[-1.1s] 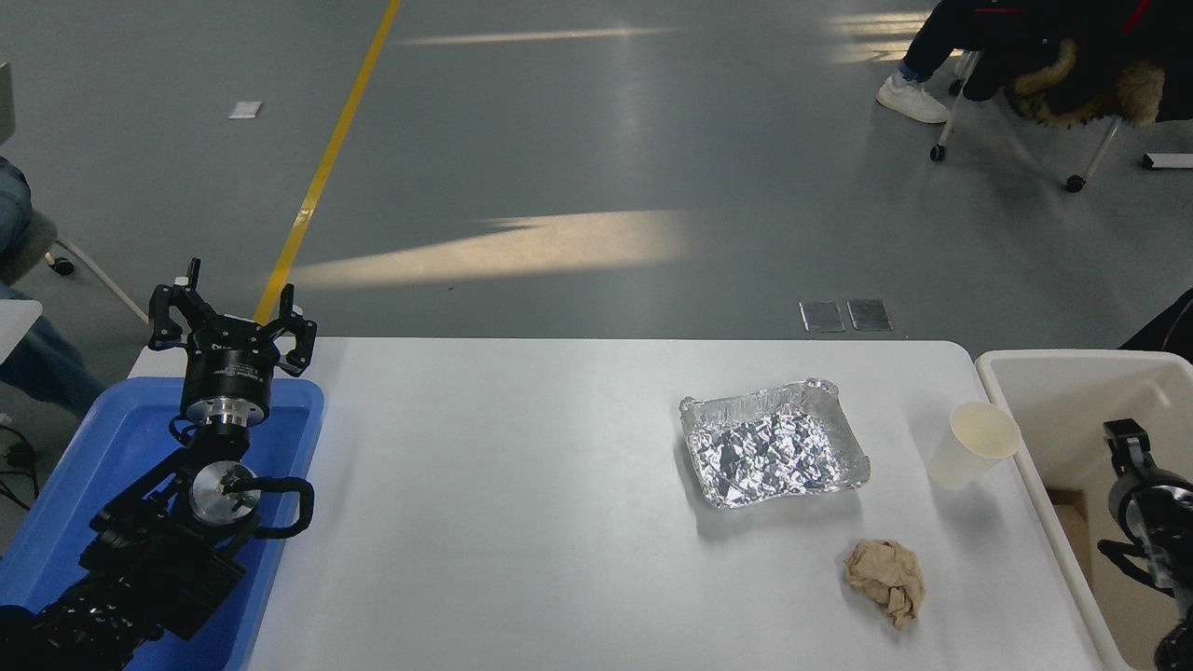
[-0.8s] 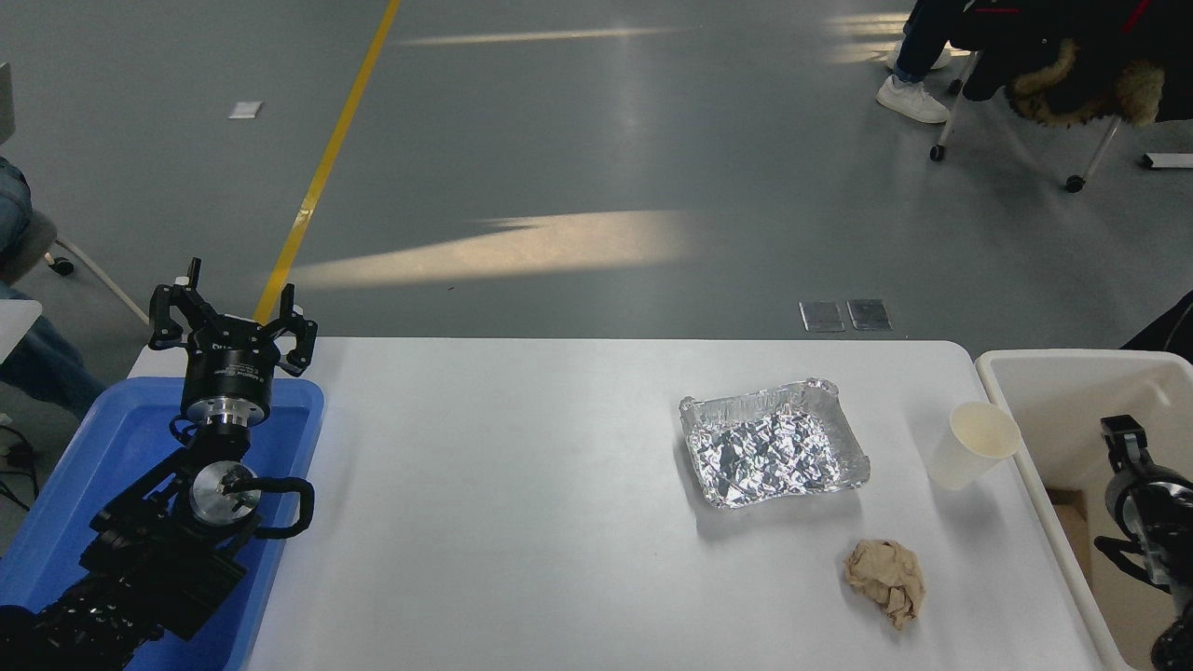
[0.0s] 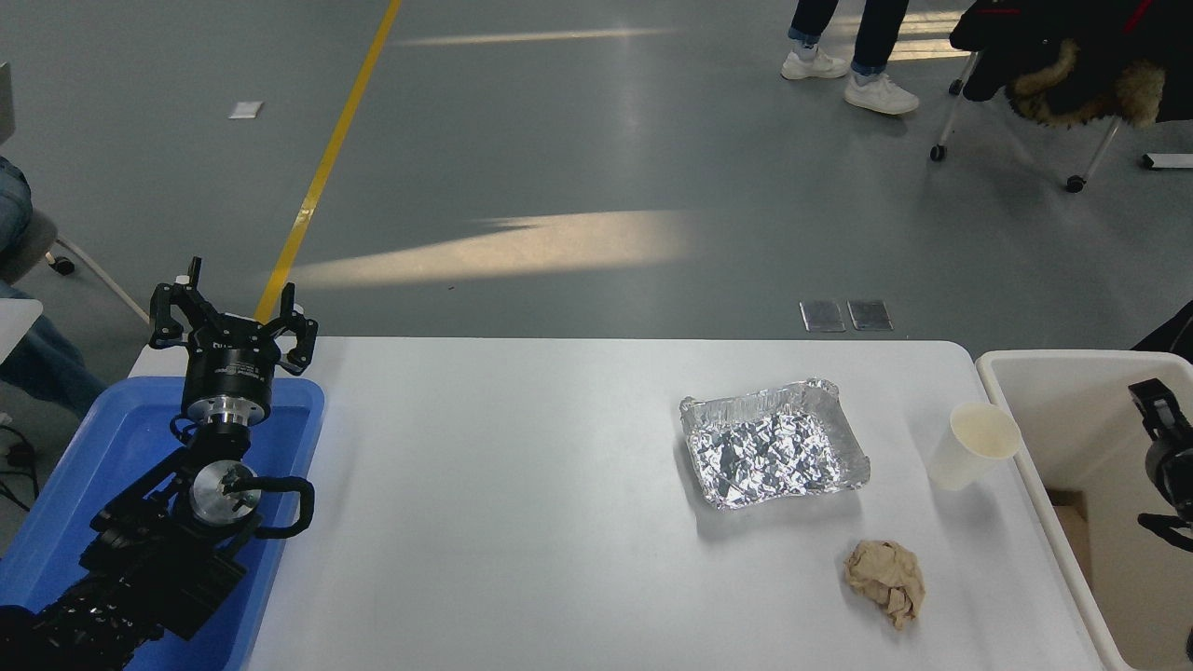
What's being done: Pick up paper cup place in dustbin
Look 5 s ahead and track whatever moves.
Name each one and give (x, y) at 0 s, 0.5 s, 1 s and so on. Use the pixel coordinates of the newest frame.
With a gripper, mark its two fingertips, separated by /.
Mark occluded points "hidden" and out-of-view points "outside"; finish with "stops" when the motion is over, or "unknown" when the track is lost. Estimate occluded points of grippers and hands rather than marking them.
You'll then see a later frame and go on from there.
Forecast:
white paper cup: (973, 445) (973, 445) (973, 445) (973, 445) (973, 445) (973, 445) (972, 445) (975, 441) (981, 431) (972, 380) (913, 297)
robot's right gripper: (1145, 407)/(1182, 476) (1134, 347)/(1191, 412) (953, 292)/(1042, 334) (903, 276)/(1020, 310) (944, 335)/(1047, 370) (958, 392)/(1040, 426) (987, 426)/(1064, 461) (1011, 463)/(1011, 463) (1018, 442)/(1018, 442) (983, 386)/(983, 386) (937, 297)/(937, 297)

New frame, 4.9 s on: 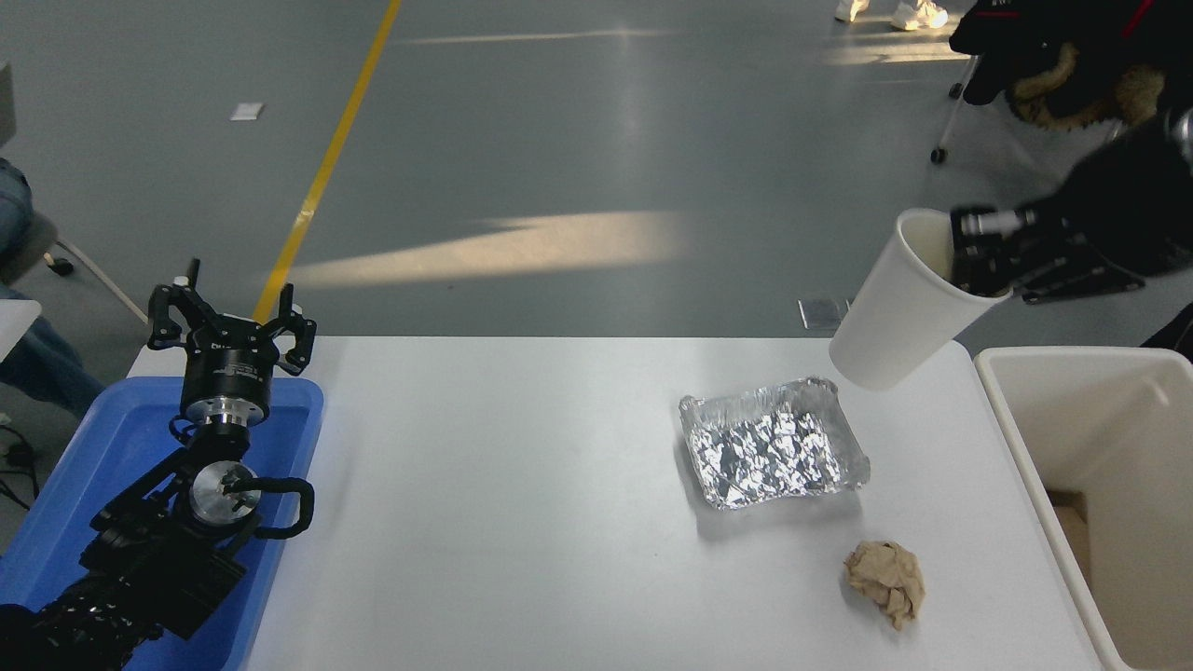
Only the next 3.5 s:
white paper cup: (912, 300) (970, 302) (1084, 363) (1147, 453) (1156, 499) hidden hidden hidden
robot's right gripper: (939, 311)/(939, 311) (985, 310)/(985, 310) (1117, 368)/(1117, 368) (1187, 471)/(1187, 471) (1157, 510)/outside (1156, 469)/outside (994, 337)/(1070, 385) (859, 293)/(955, 330)

